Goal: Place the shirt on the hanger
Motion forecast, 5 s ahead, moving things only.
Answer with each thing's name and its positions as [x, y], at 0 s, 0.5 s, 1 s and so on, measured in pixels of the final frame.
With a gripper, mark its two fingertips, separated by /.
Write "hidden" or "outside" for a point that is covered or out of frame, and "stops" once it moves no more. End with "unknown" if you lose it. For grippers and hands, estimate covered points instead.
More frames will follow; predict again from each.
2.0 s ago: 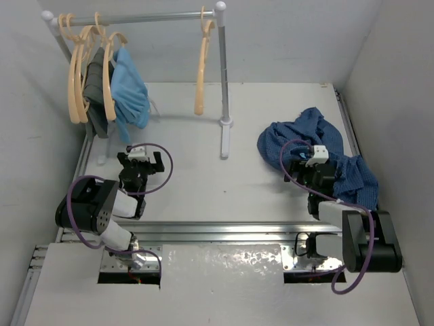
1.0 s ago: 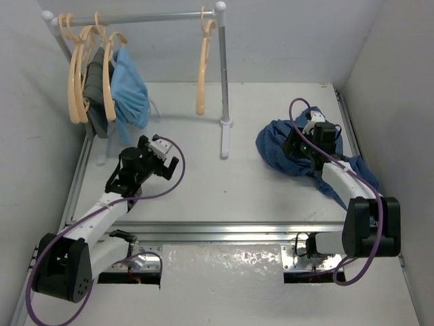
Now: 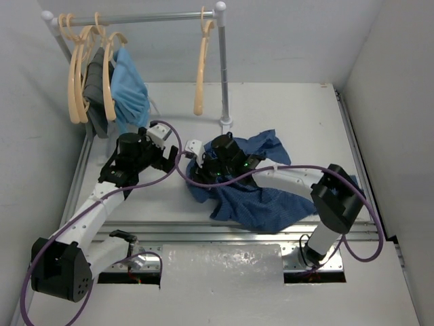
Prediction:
dark blue checked shirt: [256, 185] [252, 186] [252, 185] [254, 183] [251, 184] [247, 188] [247, 189] [237, 185] stops
robot's left gripper: [159, 146]/[178, 158] [163, 153]/[179, 165] [167, 169]/[180, 182] [176, 153]/[188, 167] [179, 150]/[190, 168] [166, 144]/[181, 157] [176, 143]/[176, 143] [172, 145]/[172, 145] [171, 148]/[171, 148] stops
robot's right gripper: [190, 185]/[193, 175] [208, 202]/[217, 182] [217, 198]/[217, 198] [201, 167]/[201, 167] [194, 146]/[194, 146] [193, 144]/[193, 144] [197, 157]/[199, 155] [196, 133]/[214, 115] [172, 50]/[199, 39] [189, 59]/[210, 51] [209, 59]/[228, 52]

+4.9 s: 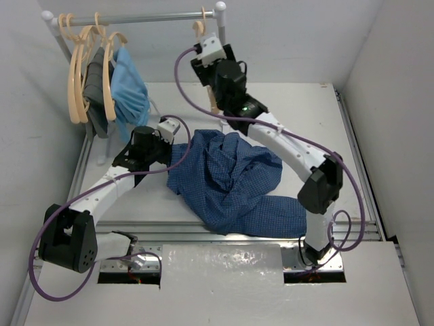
beige plastic hanger: [207, 61] [206, 56] [203, 54] [200, 43] [197, 64] [235, 112] [237, 153] [206, 181] [197, 169] [215, 158] [223, 154]
robot's left gripper: [172, 150]/[172, 150] [172, 151]/[172, 151] [172, 150]/[172, 150] [172, 148]/[172, 148] [173, 144]/[173, 144] [175, 135]/[175, 135] [176, 122]/[176, 122] [176, 124]/[176, 124] [176, 124]/[176, 124] [173, 122]/[173, 122] [182, 128]/[182, 128]
robot's right gripper: [206, 61]/[224, 54] [214, 66]/[228, 60] [213, 80]/[216, 78] [212, 67]/[215, 65] [216, 89]/[219, 87] [249, 134]/[252, 132] [252, 176]/[255, 173] [229, 197]/[230, 194] [209, 185]/[212, 182] [239, 174]/[242, 172] [245, 173]/[248, 171]

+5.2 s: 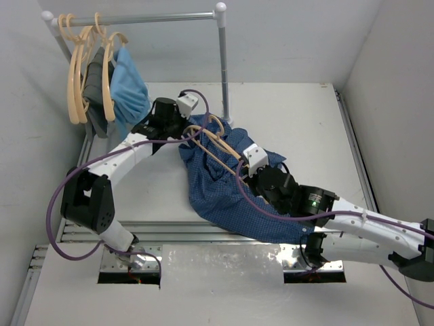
dark blue checked shirt: [233, 184] [233, 184] [233, 183] [228, 181] [212, 165] [207, 165] [206, 173] [203, 173] stops
beige plastic hanger: [223, 154] [222, 147] [220, 149] [212, 141] [207, 127] [210, 133] [214, 146] [217, 151] stops
robot's left gripper: [183, 129]/[183, 129] [182, 124]/[182, 124] [183, 124]/[183, 124] [179, 130]/[179, 130] [188, 109]/[188, 109] [188, 132]/[188, 132] [176, 133]/[176, 133] [174, 134]/[174, 134] [178, 138]/[178, 138] stops
robot's right gripper: [245, 172]/[248, 170] [244, 166]/[248, 164] [242, 167]/[246, 165] [229, 158]/[232, 155] [220, 140]/[222, 137] [227, 160]/[228, 157] [229, 170]/[230, 167] [231, 177]/[232, 174] stops

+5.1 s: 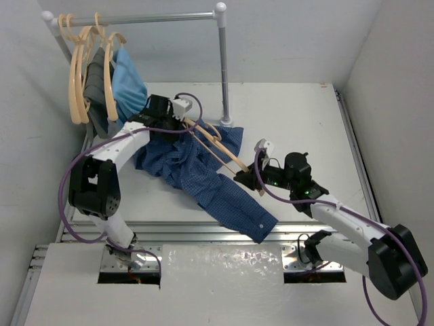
beige plastic hanger: [218, 149] [214, 147] [208, 153] [202, 164] [201, 149] [201, 147] [201, 150] [200, 152] [199, 152] [196, 152] [193, 155]
robot's left gripper: [179, 139]/[179, 139] [181, 133]/[181, 133] [168, 127]/[168, 127] [164, 122]/[164, 122] [166, 125]/[166, 125] [175, 132]/[184, 146] [136, 125]/[156, 142] [149, 137]/[165, 157] [158, 145]/[160, 147] [151, 128]/[151, 128] [155, 131]/[158, 135]
robot's right gripper: [233, 178]/[235, 175] [228, 177]/[229, 174] [225, 178]/[226, 175] [225, 189]/[226, 187] [219, 169]/[219, 167] [216, 168]/[217, 165] [216, 173]/[217, 171] stops

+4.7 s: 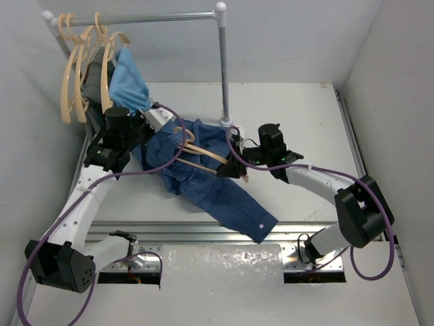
dark blue checked shirt: [198, 171] [198, 171] [198, 172] [198, 172] [198, 172] [198, 172] [197, 171] [195, 169] [193, 161] [198, 150] [215, 147]
beige plastic hanger: [195, 153] [193, 155] [191, 154] [192, 154] [191, 153] [189, 147] [181, 129] [176, 111] [182, 93] [200, 87] [224, 93]
robot's left gripper: [151, 125]/[151, 125] [151, 128]/[158, 140] [158, 132]/[164, 152] [166, 136]/[169, 146] [175, 142]/[176, 150] [176, 148]/[177, 151] [174, 142]/[176, 144] [161, 122]/[163, 123] [166, 108]/[168, 109] [181, 96]/[182, 97] [218, 109]/[218, 111]
robot's right gripper: [216, 175]/[216, 172] [215, 174]/[215, 172] [215, 174]/[215, 172] [215, 174]/[215, 172] [214, 173]/[214, 170] [211, 164]/[213, 151] [218, 139]/[234, 126] [230, 153]/[243, 145] [203, 179]/[211, 175] [232, 154]/[232, 154] [292, 113]/[299, 117]

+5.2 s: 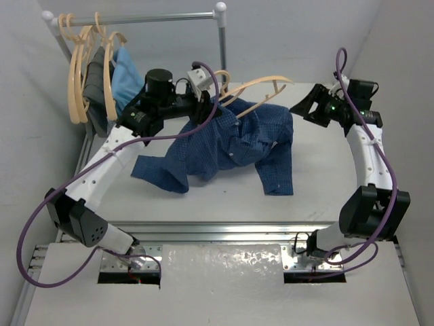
dark blue checked shirt: [222, 146] [221, 154] [218, 157] [218, 158] [218, 158] [218, 158] [218, 159] [216, 158] [217, 158] stops
beige plastic hanger: [235, 96] [231, 121] [229, 138] [224, 150] [224, 147] [223, 139] [220, 132] [220, 126] [220, 127] [221, 133] [222, 138]
robot's left gripper: [220, 111]/[221, 113] [217, 131]/[218, 133] [213, 144]/[214, 146] [208, 148]/[209, 151] [213, 145]/[213, 150] [215, 142]/[215, 144] [210, 134]/[211, 136] [210, 129]/[211, 130] [208, 126]/[209, 127] [209, 140]/[210, 141] [206, 144]/[206, 145]
robot's right gripper: [291, 109]/[304, 116] [286, 113]/[296, 112] [250, 135]/[256, 123] [243, 150]/[243, 149] [240, 144]/[240, 141] [233, 142]/[240, 124] [249, 123]/[265, 120] [238, 147]/[247, 152] [239, 150]/[239, 150] [264, 139]/[264, 139] [271, 135]/[271, 135]

